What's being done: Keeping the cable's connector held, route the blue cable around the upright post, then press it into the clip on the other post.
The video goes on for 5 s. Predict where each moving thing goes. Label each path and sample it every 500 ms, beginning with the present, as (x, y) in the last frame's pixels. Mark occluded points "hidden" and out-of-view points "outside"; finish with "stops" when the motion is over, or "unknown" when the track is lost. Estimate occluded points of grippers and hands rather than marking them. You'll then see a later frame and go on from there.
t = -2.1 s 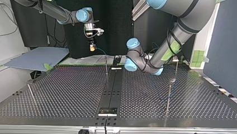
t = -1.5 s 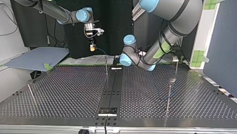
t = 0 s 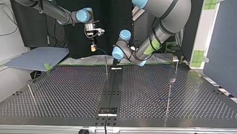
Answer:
robot's left gripper: (119, 58) (115, 58) (113, 57) (112, 56) (111, 57) (112, 58) (111, 58) (112, 56) (112, 57) stops
robot's right gripper: (94, 49) (95, 48) (95, 48) (95, 48) (95, 48) (95, 48) (95, 48) (95, 48) (94, 51) (91, 53) (89, 54)

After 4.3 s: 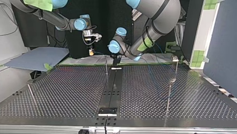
blue cable: (143, 64) (142, 65) (140, 67) (139, 68) (138, 69) (137, 70) (136, 71) stops
robot's left gripper: (112, 58) (111, 59) (112, 60) (111, 60) (111, 60) (112, 61) (113, 64) (115, 65) (117, 67) (118, 68) (115, 67)
robot's right gripper: (92, 53) (89, 54) (87, 55) (85, 56) (83, 58) (81, 59) (81, 60) (79, 63) (79, 64) stops

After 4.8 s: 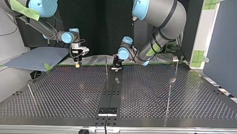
robot's left gripper: (115, 68) (116, 64) (113, 60) (110, 55) (109, 56) (109, 56) (109, 56) (109, 57) (112, 59) (115, 59) (118, 56)

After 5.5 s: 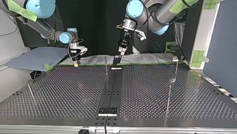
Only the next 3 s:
robot's left gripper: (121, 52) (124, 48) (128, 41) (130, 38) stops

